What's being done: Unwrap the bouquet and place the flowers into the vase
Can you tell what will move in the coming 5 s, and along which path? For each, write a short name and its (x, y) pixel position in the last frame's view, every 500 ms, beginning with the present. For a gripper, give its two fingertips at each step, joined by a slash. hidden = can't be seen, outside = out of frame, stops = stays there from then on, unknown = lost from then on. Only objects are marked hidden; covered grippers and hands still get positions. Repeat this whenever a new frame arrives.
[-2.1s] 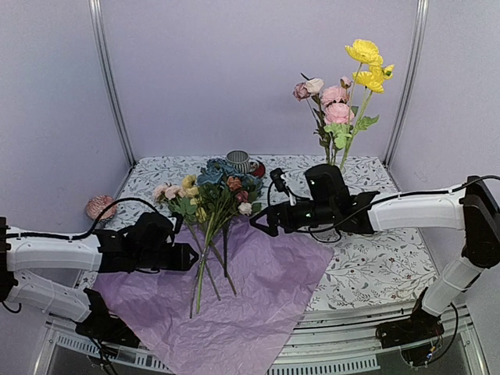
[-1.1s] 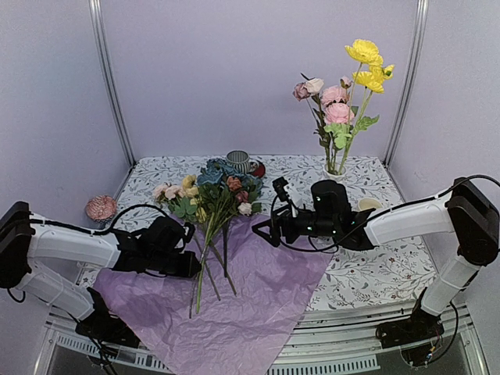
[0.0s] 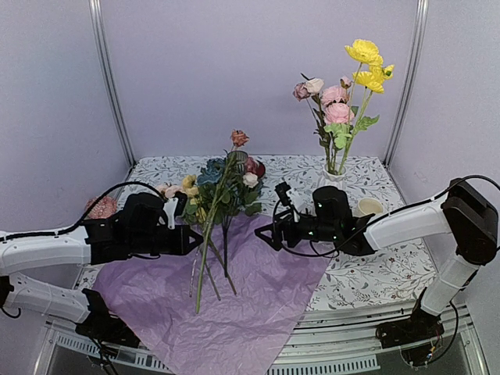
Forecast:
rose stem with rust, mauve and white blooms: (223, 196) (223, 168) (226, 146) (225, 139) (224, 135) (225, 136) (231, 129) (276, 96) (322, 63) (328, 68) (324, 83)
robot's left gripper: (201, 239)/(201, 239) (200, 227)/(200, 227) (204, 217)/(204, 217) (204, 216)/(204, 216) (205, 219)/(205, 219) (208, 221)/(208, 221) (210, 222)/(210, 223) (197, 214)/(200, 229) (190, 216)/(198, 228) stops
robot's right gripper: (256, 232)/(275, 218) (252, 227)/(268, 210) (248, 207)/(261, 193) (229, 189)/(236, 179) (213, 187)/(217, 181) (210, 176)/(212, 173) (210, 176)/(210, 175) (237, 170)/(237, 170) (308, 97)/(309, 97) (329, 91)/(330, 91) (338, 75)/(339, 74)

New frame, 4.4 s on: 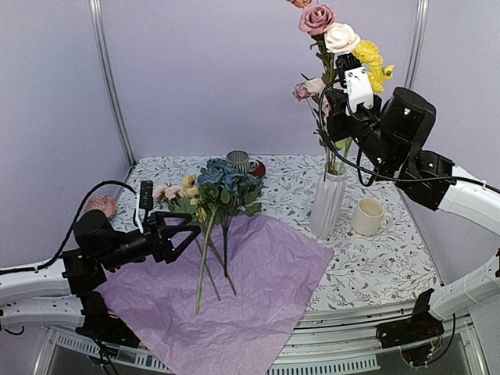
rose stem with rust, mauve and white blooms: (328, 66) (324, 81) (320, 95) (316, 129) (314, 141) stops
blue hydrangea bunch: (228, 198) (228, 198) (228, 198) (228, 198) (228, 198) (228, 198) (228, 198) (231, 198) (236, 193) (231, 168) (237, 187)
robot's left gripper: (191, 217)/(199, 228) (192, 218)/(201, 229) (192, 218)/(201, 229) (190, 219)/(200, 229) (187, 225)/(202, 231) (186, 238)/(199, 237) (205, 238)/(215, 237) (222, 236)/(232, 235) (228, 240)/(230, 239) (220, 216)/(221, 216) (233, 235)/(234, 234)
robot's right gripper: (327, 92)/(328, 92) (338, 74)/(339, 74) (327, 114)/(329, 113) (317, 150)/(335, 146) (306, 153)/(327, 146) (281, 193)/(296, 177) (263, 223)/(277, 210) (261, 224)/(275, 212) (262, 224)/(276, 213) (260, 222)/(275, 211) (259, 219)/(274, 209)

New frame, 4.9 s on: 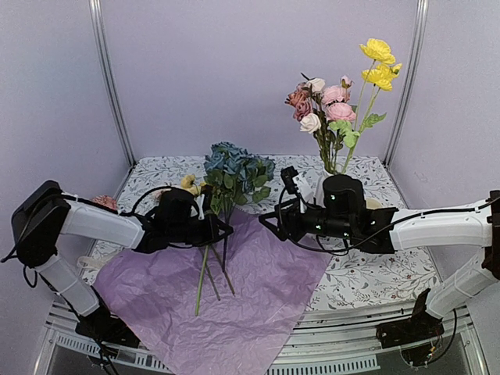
blue hydrangea bunch: (236, 186) (241, 194) (245, 201) (248, 206) (248, 206) (250, 203) (251, 208) stops
orange poppy stem: (211, 228) (211, 228) (211, 228) (211, 228) (211, 228) (205, 219) (176, 178) (182, 150) (205, 143) (213, 144) (216, 142)
robot's left gripper: (230, 231)/(232, 230) (229, 236)/(241, 232) (203, 234)/(214, 233) (201, 250)/(210, 249) (205, 256)/(209, 255) (202, 237)/(203, 237) (176, 215)/(176, 214) (180, 209)/(180, 209) (199, 218)/(199, 218) (205, 223)/(205, 223) (205, 224)/(206, 224)
robot's right gripper: (259, 219)/(274, 209) (261, 217)/(275, 207) (264, 216)/(279, 206) (264, 216)/(279, 207) (264, 216)/(279, 207) (264, 216)/(280, 207) (263, 217)/(277, 207) (250, 204)/(260, 195) (218, 203)/(226, 193) (202, 189)/(210, 181) (200, 185)/(205, 180)

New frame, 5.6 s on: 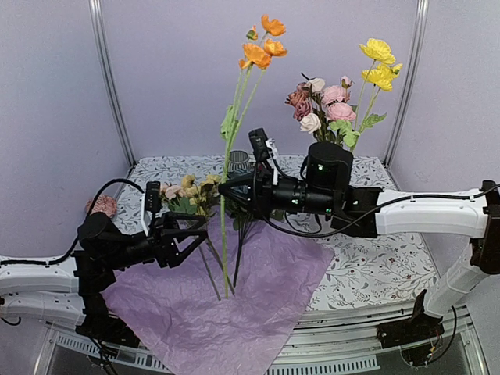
orange poppy stem: (236, 134) (316, 110) (373, 76) (372, 39) (357, 46) (353, 73) (348, 101) (346, 109) stops
robot's left gripper: (204, 218)/(206, 233) (190, 211)/(195, 227) (194, 216)/(202, 230) (196, 216)/(204, 229) (197, 215)/(205, 229) (197, 216)/(205, 229) (195, 215)/(204, 228) (195, 219)/(208, 230) (183, 230)/(197, 226) (196, 240)/(207, 235) (194, 243)/(203, 238)
robot's right gripper: (220, 188)/(220, 187) (305, 160)/(306, 159) (343, 132)/(344, 131) (346, 78)/(348, 78) (346, 84)/(347, 84) (329, 140)/(330, 139) (322, 156)/(339, 154) (322, 164)/(341, 160) (302, 192)/(316, 182) (276, 225)/(288, 213) (274, 229)/(286, 217)

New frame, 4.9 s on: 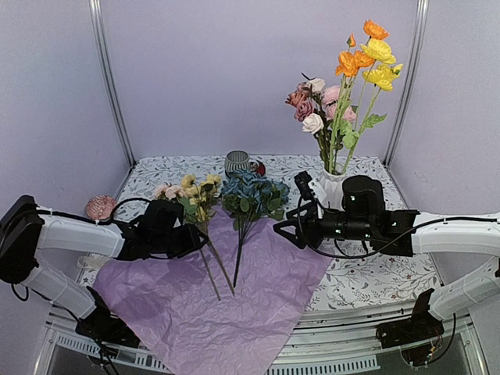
pale pink peony stem: (184, 221) (185, 221) (186, 220) (181, 218) (164, 204) (178, 178) (206, 156) (215, 154) (224, 150) (295, 138) (385, 120)
robot's left gripper: (196, 243)/(207, 238) (192, 242)/(200, 239) (195, 242)/(202, 239) (191, 242)/(191, 242) (172, 224)/(173, 224) (186, 220)/(187, 220) (208, 215)/(208, 216) (212, 218)/(212, 218) (213, 215)/(215, 225) (199, 210)/(204, 225) (200, 213)/(207, 228)
robot's right gripper: (274, 228)/(286, 217) (274, 229)/(285, 217) (274, 229)/(285, 217) (273, 229)/(285, 217) (272, 230)/(284, 218) (255, 219)/(264, 209) (216, 219)/(225, 211) (207, 206)/(213, 199) (209, 204)/(210, 203) (285, 197)/(285, 197) (353, 171)/(354, 170)

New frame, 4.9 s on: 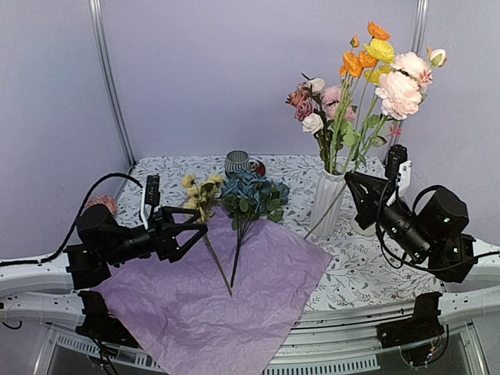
orange poppy stem: (348, 110) (347, 110) (346, 109) (346, 109) (346, 109) (346, 109) (346, 109) (343, 109) (339, 109) stops
pale pink peony stem: (381, 123) (407, 99) (423, 90) (424, 87) (425, 85) (424, 84) (421, 83) (405, 87) (384, 92) (367, 111) (355, 125)
robot's right gripper: (346, 174)/(347, 174) (369, 149)/(370, 149) (397, 135)/(398, 135) (392, 129)/(393, 129) (390, 112)/(390, 113) (388, 107)/(389, 107) (384, 113)/(385, 113) (383, 111)/(384, 111) (360, 133)/(361, 133) (342, 156)/(343, 156) (337, 161)/(340, 160)

